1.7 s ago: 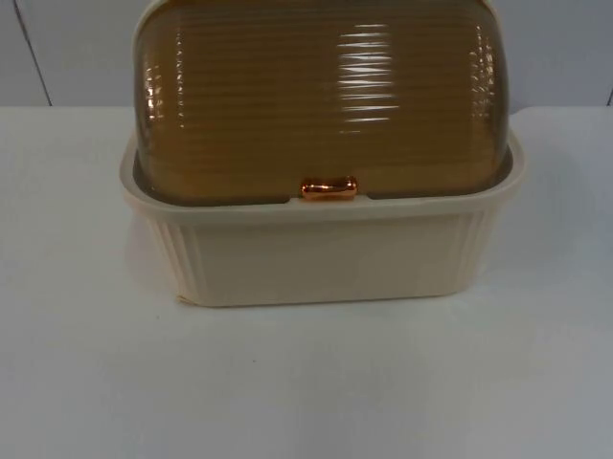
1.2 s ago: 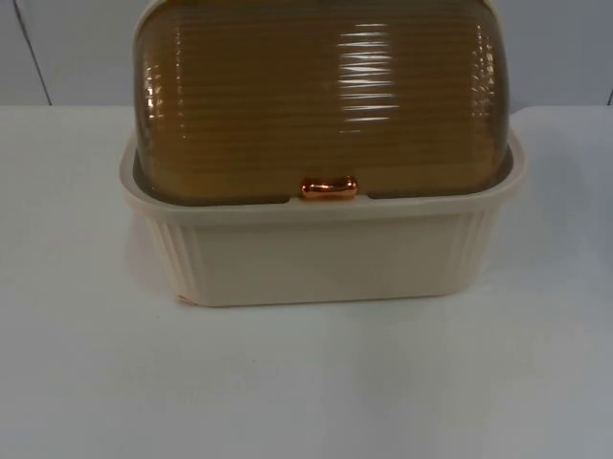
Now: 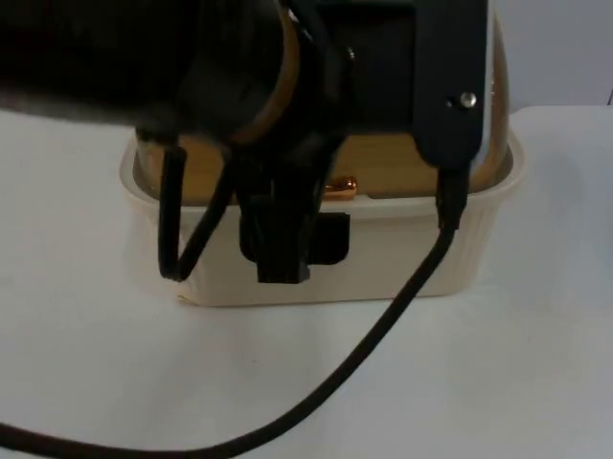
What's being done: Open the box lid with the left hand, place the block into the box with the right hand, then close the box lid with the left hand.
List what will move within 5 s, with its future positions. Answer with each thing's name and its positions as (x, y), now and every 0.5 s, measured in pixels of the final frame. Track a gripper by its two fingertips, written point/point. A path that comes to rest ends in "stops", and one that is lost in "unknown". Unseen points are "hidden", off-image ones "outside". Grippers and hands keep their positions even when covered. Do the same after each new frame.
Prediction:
amber translucent box lid: (322, 98) (322, 98) (322, 98) (322, 98) (322, 98) (322, 96) (321, 87) (326, 74) (326, 56) (325, 40) (323, 29)
cream plastic box: (324, 189) (324, 189) (324, 189) (324, 189) (324, 189) (323, 188) (322, 177) (329, 180) stops
robot's left gripper: (327, 72)/(327, 207) (340, 147)/(341, 249) (334, 208)/(334, 209) (322, 234)/(322, 234) (347, 222)/(347, 222) (335, 213)/(335, 213) (331, 197)/(331, 197) (303, 182)/(303, 182) (303, 145)/(303, 145) (313, 95)/(313, 95) (268, 77)/(268, 77)

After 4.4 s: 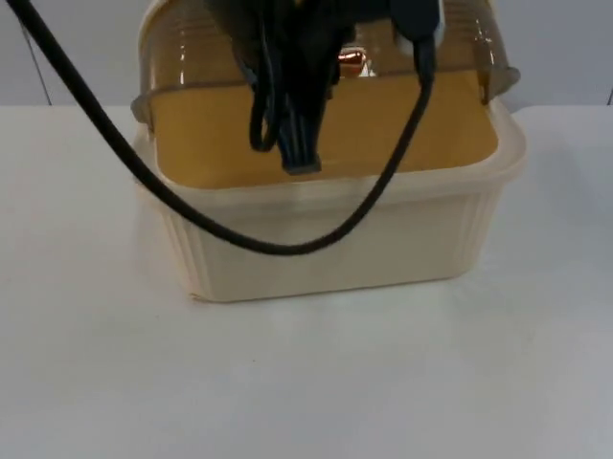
amber translucent box lid: (326, 43) (324, 29) (321, 32) stops
robot's left gripper: (318, 102)/(318, 102) (270, 81)/(270, 81) (253, 34)/(253, 34) outside outside outside outside outside outside outside outside

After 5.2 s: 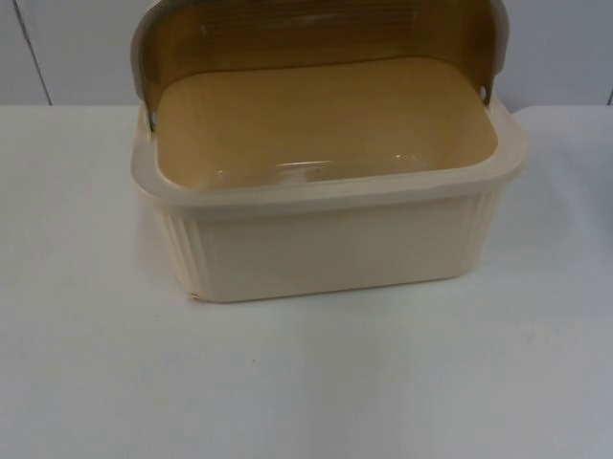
red block: hidden hidden hidden hidden hidden hidden hidden hidden hidden (391, 40) (370, 90)
robot's right gripper: outside outside outside outside outside outside outside outside outside (360, 23)/(406, 13) (354, 95)/(397, 84)

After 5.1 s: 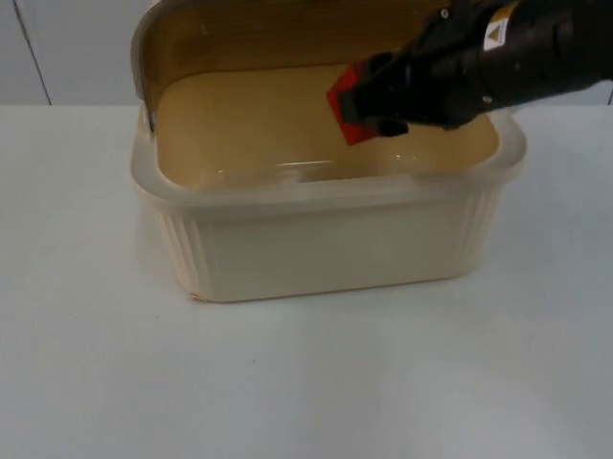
red block: (365, 102) (373, 122) hidden hidden hidden hidden hidden hidden hidden hidden hidden
robot's right gripper: (350, 104)/(393, 93) (357, 129)/(398, 122) (345, 124)/(415, 108) (352, 149)/(429, 130) (410, 66)/(500, 52) outside outside outside outside stops

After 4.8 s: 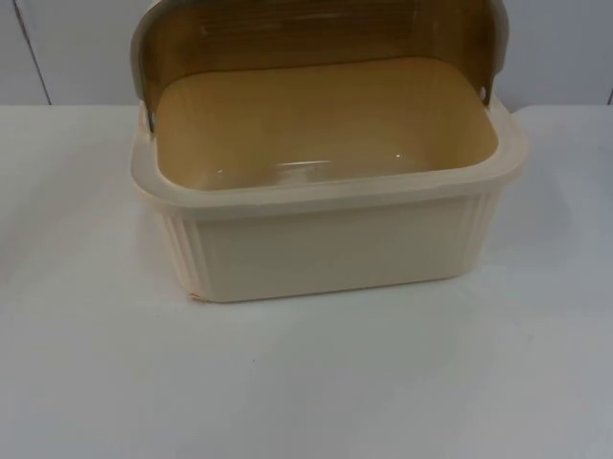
amber translucent box lid: (320, 36) (320, 36) (320, 36) (320, 36) (320, 34) (323, 49) (326, 89) (326, 94) stops
robot's left gripper: outside outside outside outside outside (330, 11)/(330, 11) (371, 138)/(371, 138) (473, 114)/(473, 114) outside outside outside

